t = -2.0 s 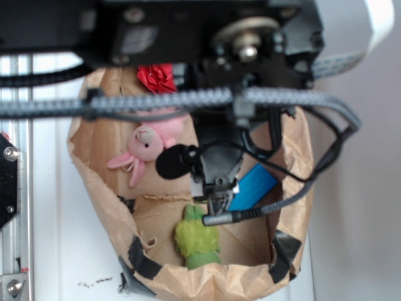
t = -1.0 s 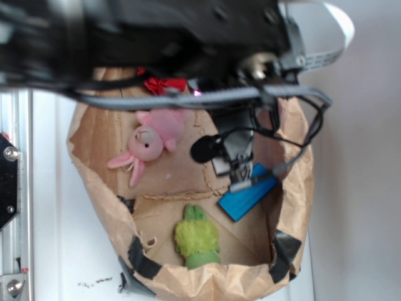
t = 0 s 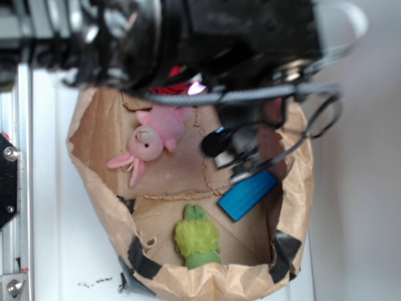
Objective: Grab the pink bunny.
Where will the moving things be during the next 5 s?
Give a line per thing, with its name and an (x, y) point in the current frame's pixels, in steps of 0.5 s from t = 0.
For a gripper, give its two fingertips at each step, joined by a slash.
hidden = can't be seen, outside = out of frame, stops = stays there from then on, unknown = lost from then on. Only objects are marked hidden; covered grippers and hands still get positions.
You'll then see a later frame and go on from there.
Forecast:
pink plush bunny: (154, 138) (154, 138) (154, 138) (154, 138) (154, 138) (156, 138) (169, 138) hidden hidden (249, 142) (227, 122)
blue rectangular block: (247, 192) (247, 192) (247, 192) (247, 192) (247, 192) (247, 192) (246, 192) hidden hidden (283, 165) (252, 161)
green plush toy: (197, 240) (197, 240) (197, 240) (197, 240) (197, 240) (197, 239) (196, 238) (214, 234) (217, 231) (215, 233) (214, 235)
black robot gripper: (232, 159)/(208, 83) (161, 185)/(136, 106) (144, 193)/(119, 116) (152, 186)/(128, 114) (157, 177)/(130, 110) (156, 192)/(134, 127) (183, 202)/(162, 139) (263, 198)/(251, 133) (294, 194)/(285, 132) (249, 195)/(240, 127) (154, 201)/(143, 119)

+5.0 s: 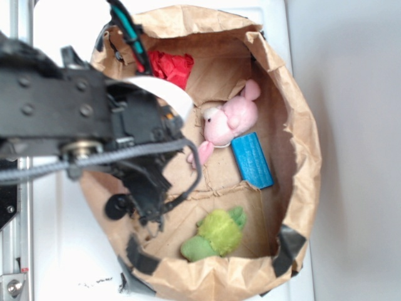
pink plush bunny: (227, 122) (227, 122) (227, 122) (227, 122) (227, 122) (225, 120) (219, 117) (216, 117) (210, 122) (201, 129) (187, 118)
black robot gripper: (154, 201)/(143, 119) (180, 186)/(168, 105) (212, 174)/(201, 97) (224, 170)/(216, 96) (222, 172)/(218, 99) (225, 166)/(218, 98) (224, 158)/(216, 100) (220, 143)/(213, 108) (213, 146)/(208, 113) (207, 151)/(202, 117) (198, 140)/(193, 105)

